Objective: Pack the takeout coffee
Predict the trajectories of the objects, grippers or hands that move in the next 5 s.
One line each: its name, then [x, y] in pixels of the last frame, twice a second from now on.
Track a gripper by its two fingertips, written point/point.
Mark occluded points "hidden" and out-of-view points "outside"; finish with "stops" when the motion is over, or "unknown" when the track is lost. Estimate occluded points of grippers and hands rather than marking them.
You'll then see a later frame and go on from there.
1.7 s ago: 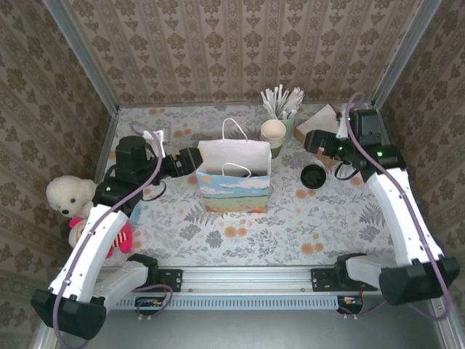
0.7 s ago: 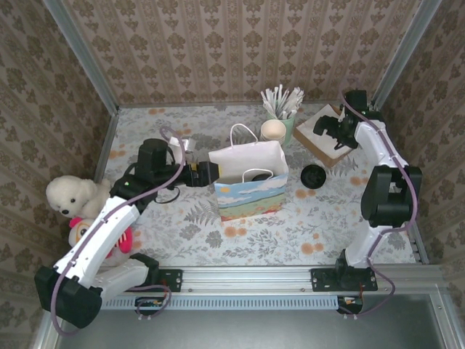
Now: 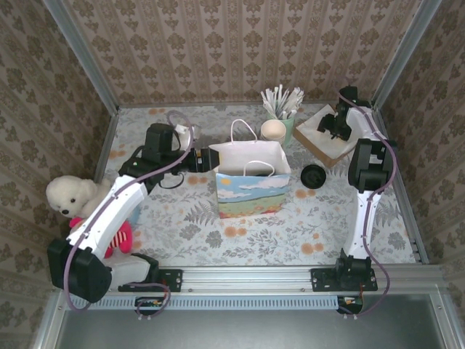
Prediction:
white paper napkin: [328, 132] [328, 133] [332, 132] [332, 116] [289, 103] [263, 104] [258, 115] [247, 119] [236, 139] [235, 149] [236, 149]
robot's left gripper: [208, 158]/[221, 158] [216, 151]/[229, 151] [212, 148]/[227, 150] [198, 131]/[217, 139] [235, 107]/[249, 136] [248, 98]/[259, 130] [257, 114]/[259, 138] [243, 130]/[243, 130] [229, 159]/[229, 160] [227, 162]/[227, 163] [232, 154]/[232, 154]
robot's right gripper: [322, 131]/[336, 137] [329, 137]/[329, 137] [338, 134]/[338, 134] [338, 120]/[338, 120] [300, 110]/[300, 110] [266, 119]/[266, 119] [245, 121]/[245, 121] [244, 126]/[252, 117] [265, 146]/[286, 124] [240, 158]/[247, 130] [234, 156]/[235, 148]

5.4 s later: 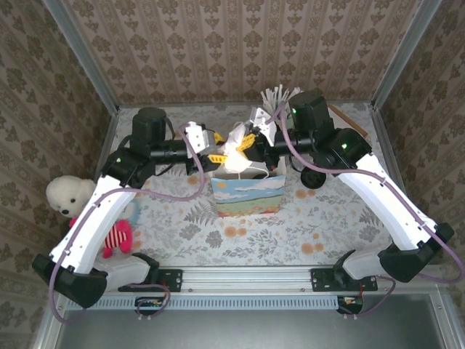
white paper napkin: [236, 149] [240, 150] [240, 152] [238, 160] [237, 165] [234, 169] [232, 172] [230, 173] [230, 172] [231, 172] [232, 163]
robot's left gripper: [223, 143]/[226, 157] [172, 138]/[199, 149] [166, 156]/[190, 152] [180, 157]/[203, 151] [188, 156]/[212, 151] [182, 159]/[207, 153] [181, 159]/[205, 153] [181, 159]/[205, 153] [200, 163]/[214, 160] [214, 162]/[218, 161] [215, 156]/[215, 156]
robot's right gripper: [238, 149]/[238, 149] [238, 155]/[238, 154] [242, 165]/[242, 165] [247, 176]/[246, 174] [244, 174]/[244, 174] [239, 179]/[235, 173] [242, 183]/[230, 163] [251, 180]/[235, 151] [262, 145]/[283, 114] [284, 155]/[300, 155] [283, 153]/[284, 153]

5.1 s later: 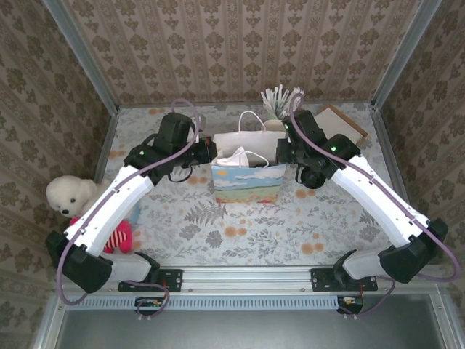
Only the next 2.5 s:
robot's left gripper: [215, 150]/[215, 150] [207, 145]/[215, 143] [135, 152]/[164, 145] [118, 191]/[143, 182] [140, 166]/[165, 166] [137, 167]/[163, 166]
robot's right gripper: [284, 149]/[284, 149] [273, 144]/[286, 144] [315, 141]/[347, 144] [340, 174]/[367, 183] [329, 167]/[355, 173] [316, 160]/[342, 161]

